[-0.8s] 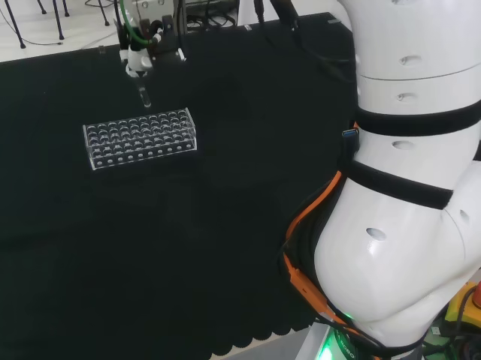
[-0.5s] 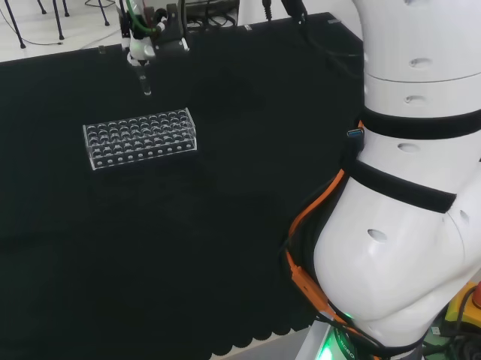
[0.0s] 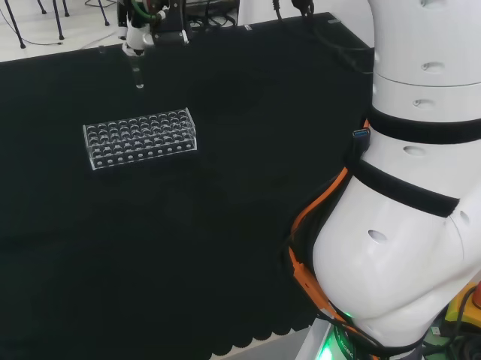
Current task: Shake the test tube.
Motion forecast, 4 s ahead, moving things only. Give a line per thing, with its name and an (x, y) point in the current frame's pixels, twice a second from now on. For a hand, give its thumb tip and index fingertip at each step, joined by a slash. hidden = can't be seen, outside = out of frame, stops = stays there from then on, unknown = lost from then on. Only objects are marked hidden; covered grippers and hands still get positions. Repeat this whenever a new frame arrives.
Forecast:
clear test tube: (136, 70) (96, 65) (145, 67) (198, 58) (207, 45) (136, 52) (78, 57) (132, 70) (158, 70)
robot hand: (135, 54)/(127, 50) (98, 45)/(91, 40) (144, 50)/(136, 46) (195, 43)/(187, 40) (204, 30)/(195, 27) (134, 35)/(126, 32) (77, 38)/(70, 35) (130, 52)/(121, 48) (156, 53)/(147, 48)

